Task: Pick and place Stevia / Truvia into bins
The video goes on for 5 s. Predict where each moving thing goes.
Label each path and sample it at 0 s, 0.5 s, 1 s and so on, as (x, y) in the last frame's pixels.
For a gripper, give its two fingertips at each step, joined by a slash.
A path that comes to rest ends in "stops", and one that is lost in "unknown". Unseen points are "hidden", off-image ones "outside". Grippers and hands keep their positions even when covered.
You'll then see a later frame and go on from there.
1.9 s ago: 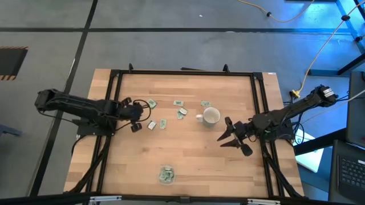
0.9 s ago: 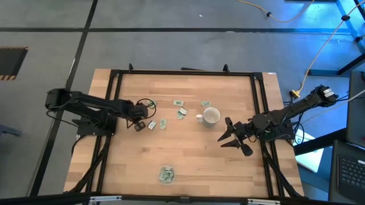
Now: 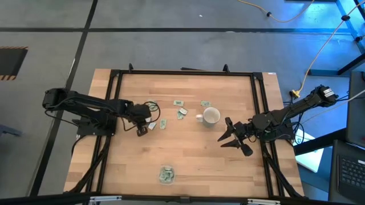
white sweetener packet: (148, 120) (148, 120) hidden hidden hidden hidden hidden hidden hidden hidden (164, 171)
robot's left gripper: (147, 124)/(147, 124) (162, 153)/(162, 153) (159, 140)/(159, 140) (145, 122)/(146, 125) (145, 122)/(146, 125) (145, 124)/(145, 124) (156, 134)/(156, 134) (162, 170)/(162, 170) (162, 184)/(162, 184) (161, 178)/(161, 178) (161, 176)/(161, 176)

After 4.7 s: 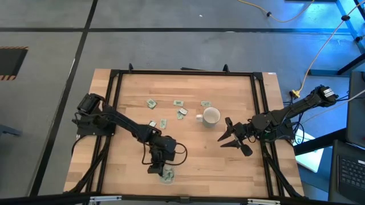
robot's left gripper: (162, 176)/(162, 176) (162, 175)/(162, 175) (162, 174)/(162, 175) (160, 164)/(159, 165) (152, 124)/(152, 128) (149, 121)/(149, 125) (151, 122)/(151, 126) (154, 122)/(154, 126) (155, 125)/(154, 129) (155, 129)/(155, 131) (161, 136)/(161, 137)

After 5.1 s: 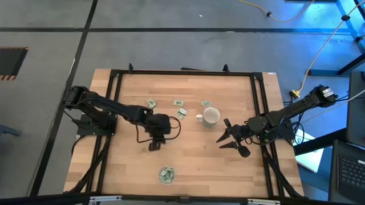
green sweetener packet: hidden (163, 124) (163, 124) (163, 124) (163, 124) (163, 124) (163, 124) (163, 124) hidden hidden (173, 148)
robot's left gripper: (165, 143)/(165, 143) (167, 173)/(166, 173) (164, 179)/(164, 180) (164, 177)/(164, 178) (165, 175)/(165, 176) (164, 172)/(163, 174) (167, 137)/(167, 140) (163, 125)/(163, 129) (164, 125)/(164, 129) (163, 127)/(163, 128) (168, 138)/(168, 139)

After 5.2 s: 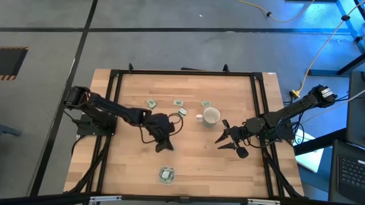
green sweetener packet: (173, 148) (168, 168) (166, 173) stops
robot's left gripper: (173, 149)/(173, 149) (166, 172)/(166, 172) (164, 176)/(164, 177) (166, 173)/(167, 174) (165, 165)/(165, 166) (159, 126)/(160, 127) (154, 108)/(155, 111) (154, 104)/(155, 106) (153, 105)/(154, 106) (156, 115)/(156, 115) (158, 133)/(158, 133)

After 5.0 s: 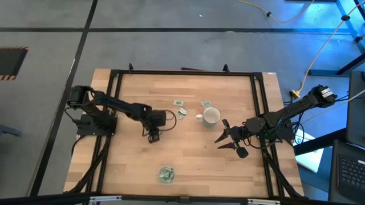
green sweetener packet: hidden hidden hidden (159, 145) (159, 145) (159, 146) (161, 155) (164, 167) (167, 178) stops
robot's left gripper: (158, 133)/(158, 133) (160, 144)/(159, 145) (160, 144)/(160, 145) (159, 144)/(158, 147) (158, 145)/(158, 147) (158, 146)/(158, 146) (161, 149)/(161, 149) (164, 171)/(164, 171) (165, 181)/(165, 181) (167, 182)/(167, 182) (166, 179)/(166, 179)

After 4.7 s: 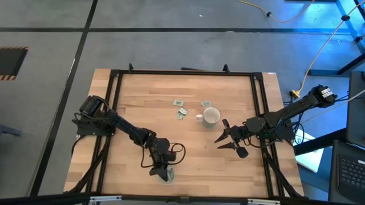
green sweetener packet: (169, 179) (168, 177) (167, 175) (166, 173) (165, 172) stops
green sweetener packet: hidden hidden hidden hidden (158, 146) hidden hidden hidden (159, 147) (160, 147) (169, 159)
robot's left gripper: (167, 181)/(167, 181) (166, 179)/(166, 179) (166, 177)/(166, 177) (164, 176)/(164, 176) (164, 175)/(163, 177) (162, 169)/(161, 171) (156, 149)/(156, 151) (155, 149)/(155, 151) (155, 149)/(156, 150) (157, 150)/(157, 150) (166, 159)/(166, 159)

